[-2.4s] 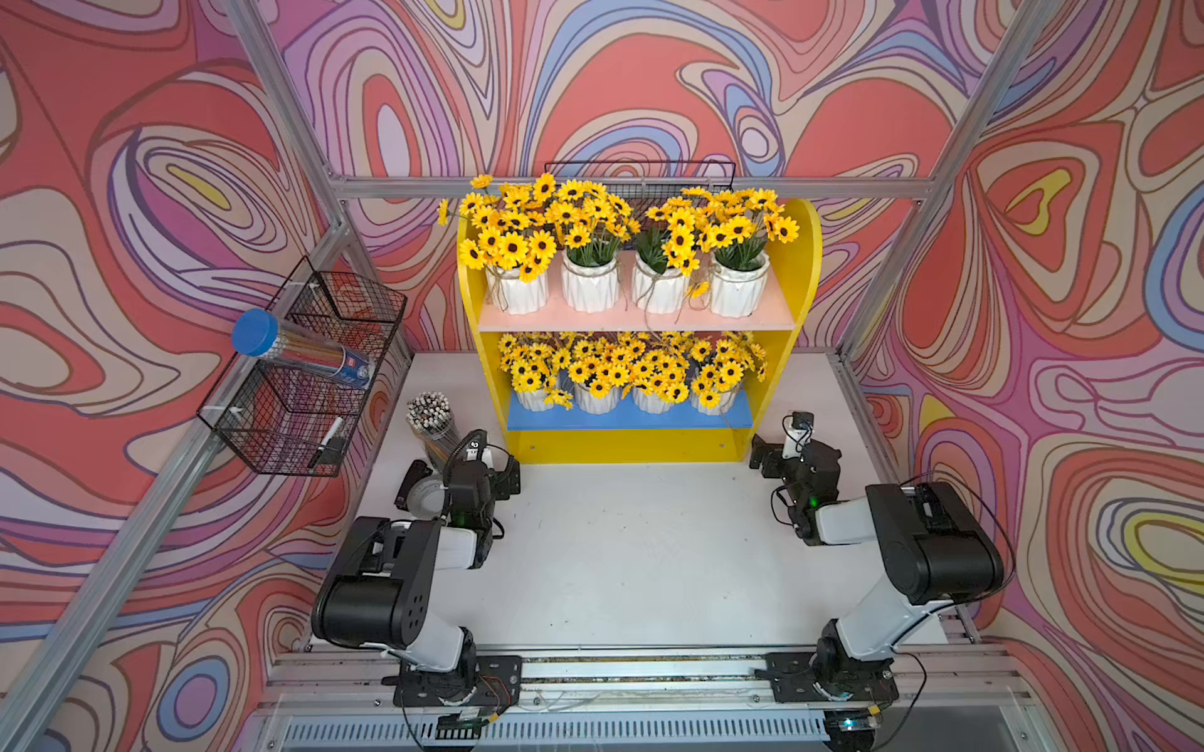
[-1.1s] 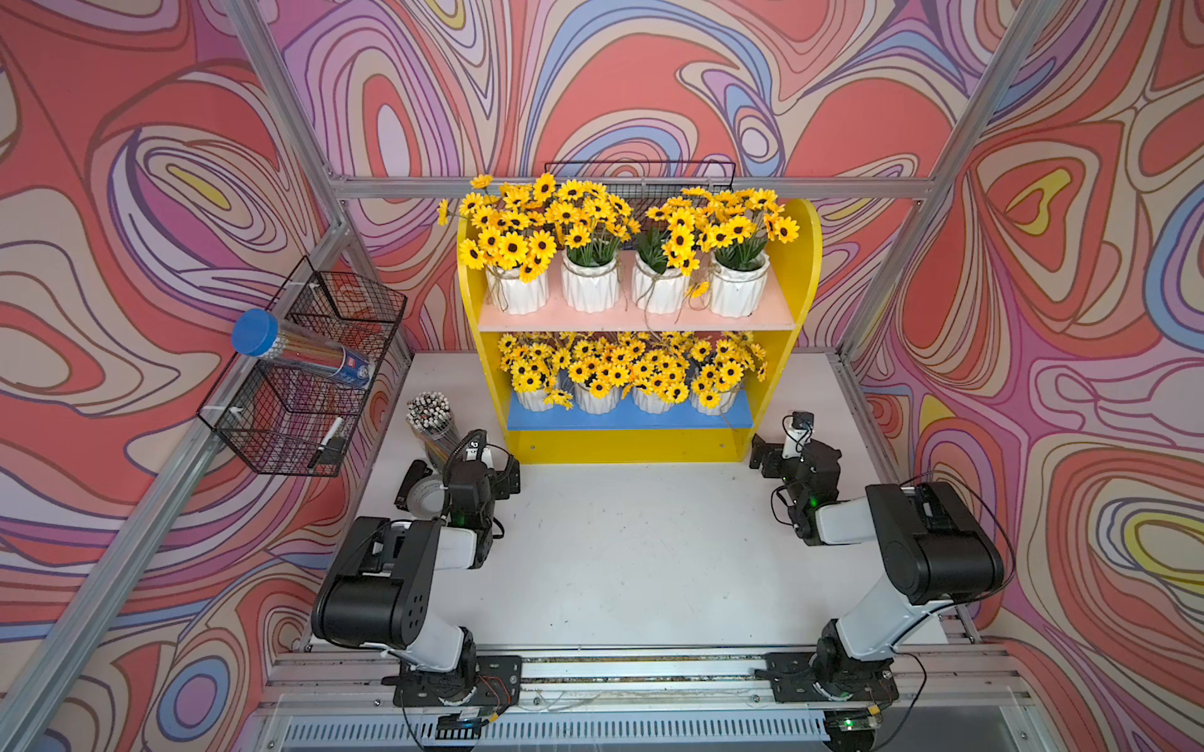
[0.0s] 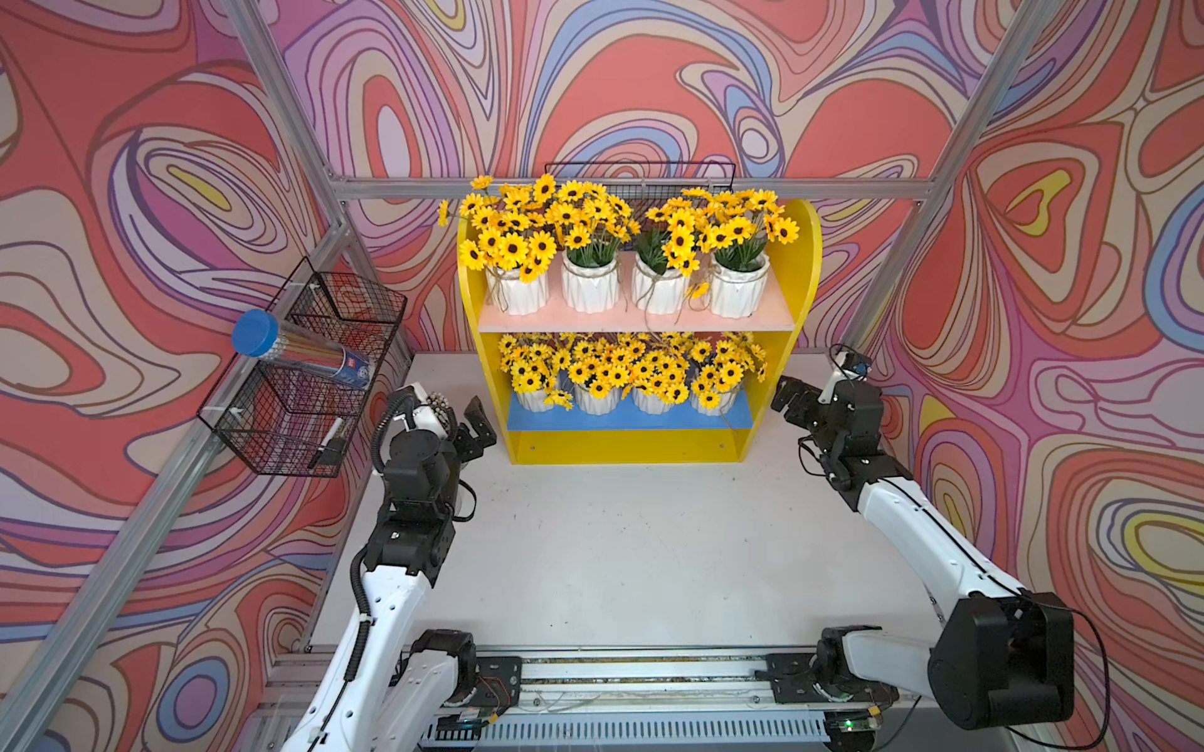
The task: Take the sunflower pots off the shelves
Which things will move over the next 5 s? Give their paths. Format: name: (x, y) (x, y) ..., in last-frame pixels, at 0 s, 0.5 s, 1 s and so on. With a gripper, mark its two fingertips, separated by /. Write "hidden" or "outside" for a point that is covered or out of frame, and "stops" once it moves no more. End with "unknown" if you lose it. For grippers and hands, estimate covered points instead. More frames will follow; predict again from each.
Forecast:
robot's left gripper: (425, 417)/(478, 398) (435, 432)/(480, 405) (455, 434)/(500, 413) (462, 430)/(508, 414) stops
robot's right gripper: (781, 379)/(823, 396) (793, 392)/(829, 410) (760, 372)/(800, 374) (704, 349)/(758, 334) (712, 314)/(772, 300) (705, 304)/(765, 291) (712, 292)/(771, 282) stops

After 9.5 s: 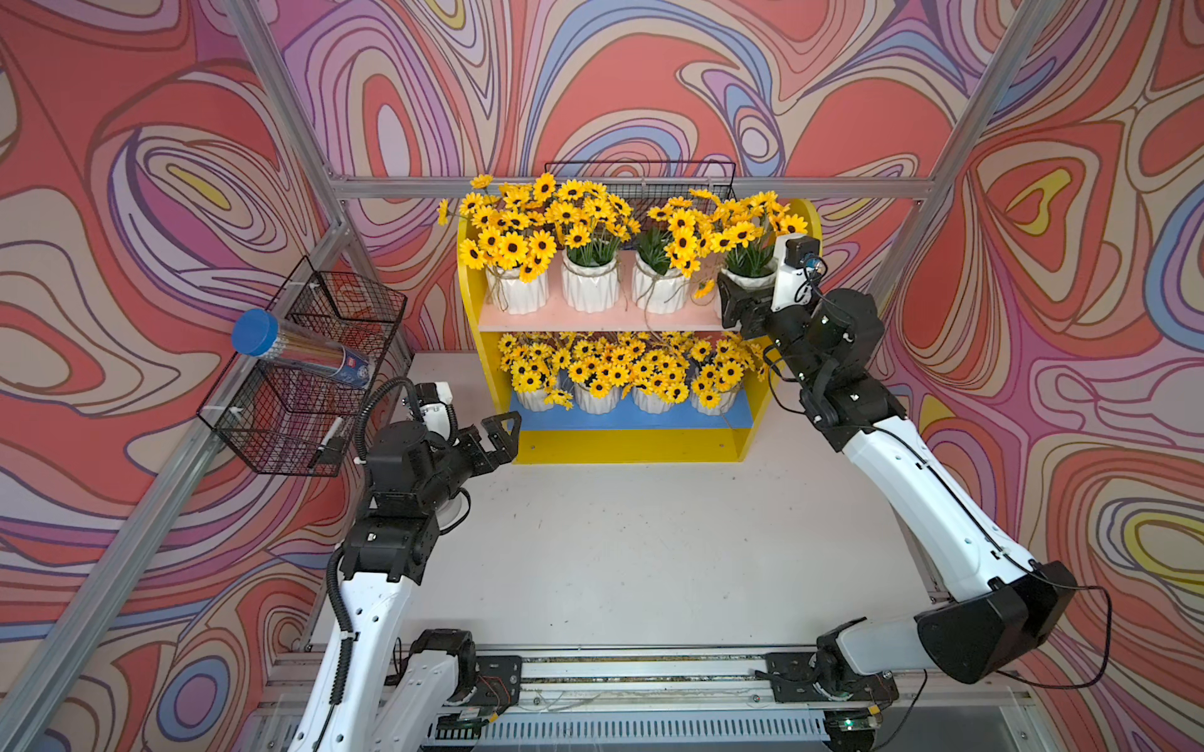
white sunflower pot: (751, 256) (762, 256) (768, 261) (773, 265) (765, 277) (758, 289) (766, 297) (772, 303) (755, 321) (730, 338) (698, 355)
robot's right gripper: (721, 275)/(775, 263) (732, 273)/(788, 260) (736, 280)/(792, 267) (739, 282)/(795, 269) (731, 299)/(783, 285) (723, 309)/(774, 293) (735, 319)/(787, 303) (745, 323)/(798, 307) (727, 343)/(775, 325) (702, 359)/(745, 338) (674, 379)/(714, 356)

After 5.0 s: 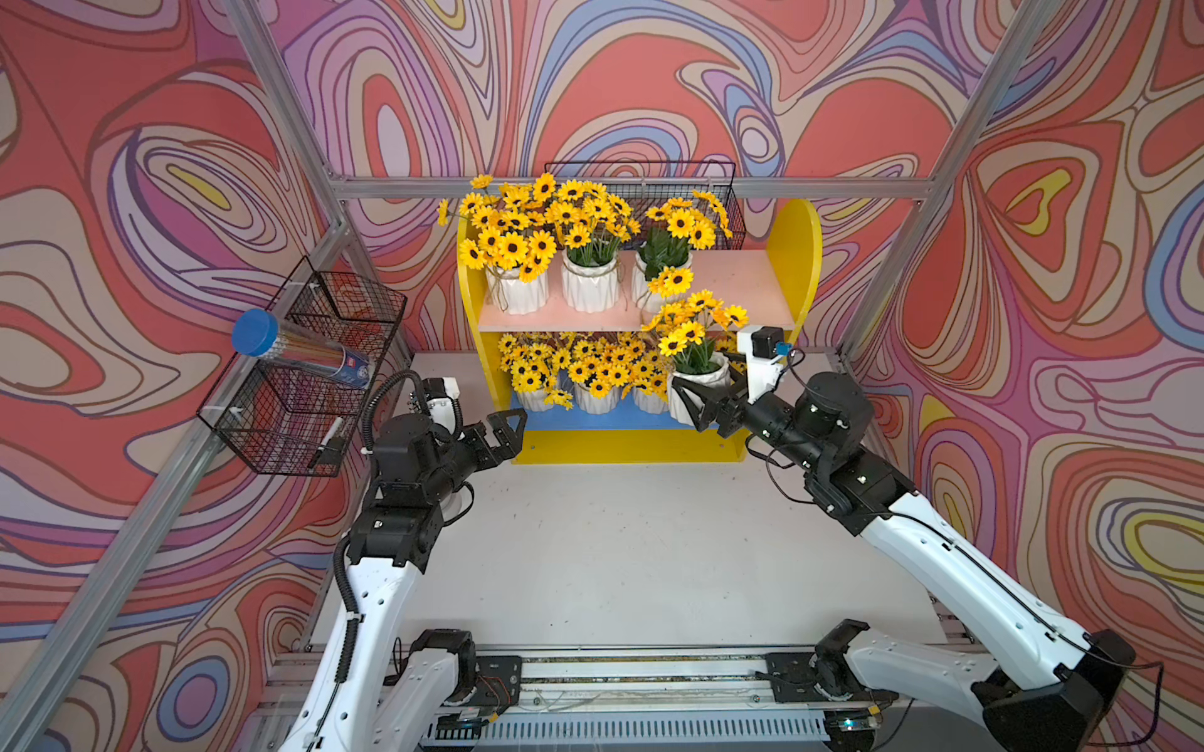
white sunflower pot: (698, 355) (658, 389) (618, 422) (582, 458) (551, 475) (539, 498) (559, 521) (562, 524) (578, 521) (627, 512) (684, 493)
robot's right gripper: (674, 379)/(714, 356) (643, 407)/(678, 382) (607, 447)/(638, 419) (574, 487)/(602, 458) (546, 499)/(574, 471) (532, 521)/(561, 489) (545, 542)/(576, 510) (548, 545)/(579, 513) (561, 545)/(593, 513) (609, 532)/(645, 508) (664, 500)/(706, 491)

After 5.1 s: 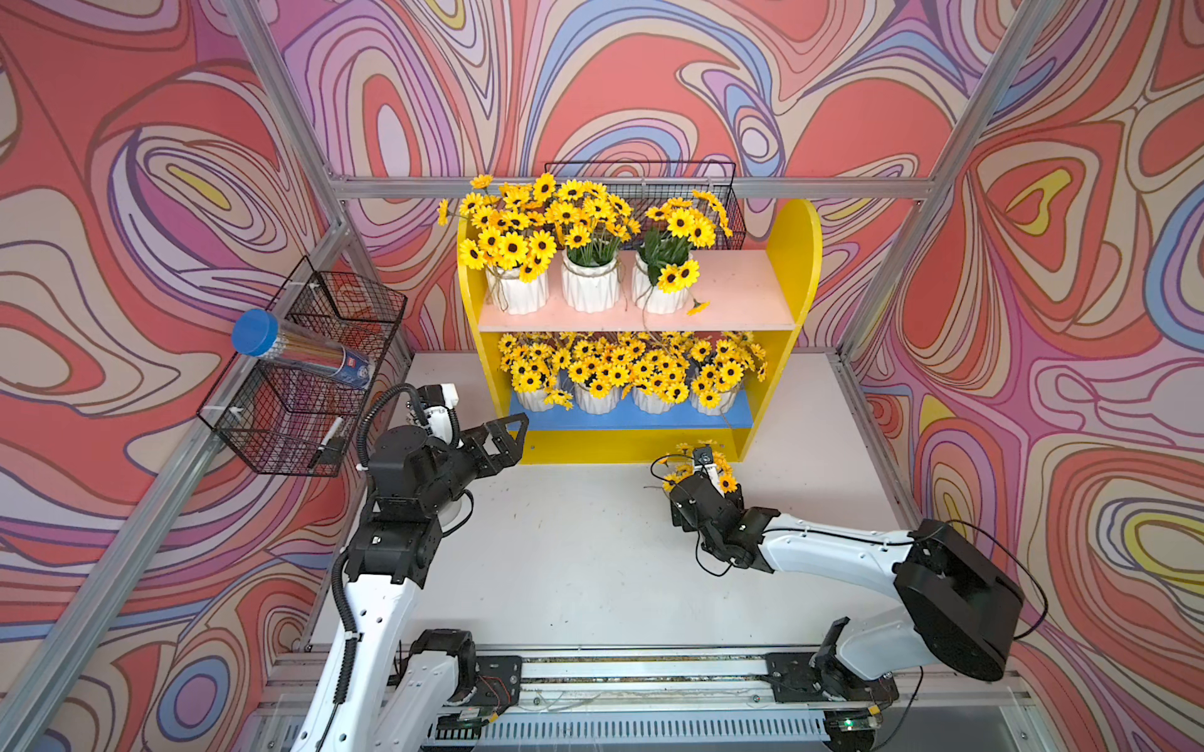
robot's right gripper: (679, 494)/(721, 488) (693, 494)/(736, 493) (695, 485)/(738, 484) (692, 497)/(734, 496) (683, 498)/(730, 496) (684, 485)/(733, 483) (684, 439)/(736, 435) (673, 397)/(727, 383) (640, 336)/(697, 315) (649, 293)/(705, 274) (637, 285)/(689, 265)

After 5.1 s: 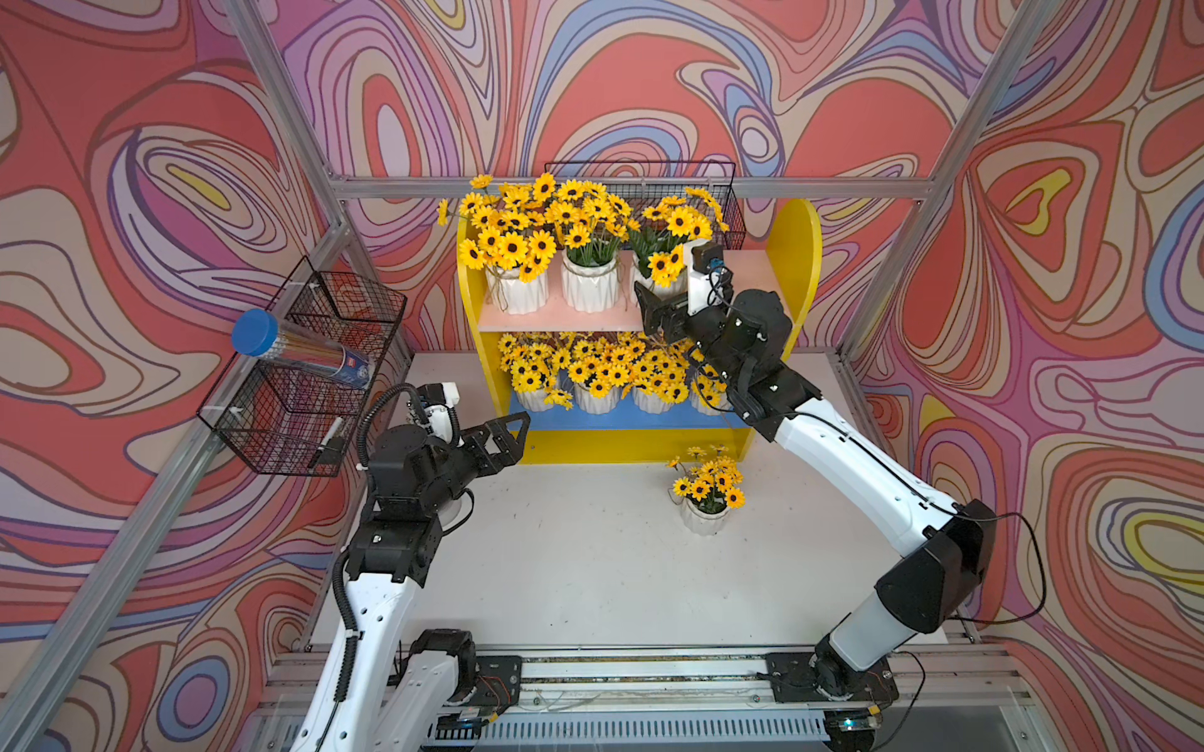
white sunflower pot: (666, 250) (664, 248) (664, 248) (664, 248) (666, 248) (669, 249) (672, 250) (673, 243) (683, 245) (680, 258) (672, 274)
robot's right gripper: (636, 284)/(688, 264) (644, 259)/(699, 238) (635, 266)/(685, 245) (629, 260)/(676, 242) (630, 256)/(675, 238) (630, 258)/(674, 238) (637, 259)/(682, 239) (636, 249)/(682, 229) (640, 257)/(685, 237) (653, 257)/(700, 236) (632, 293)/(677, 265)

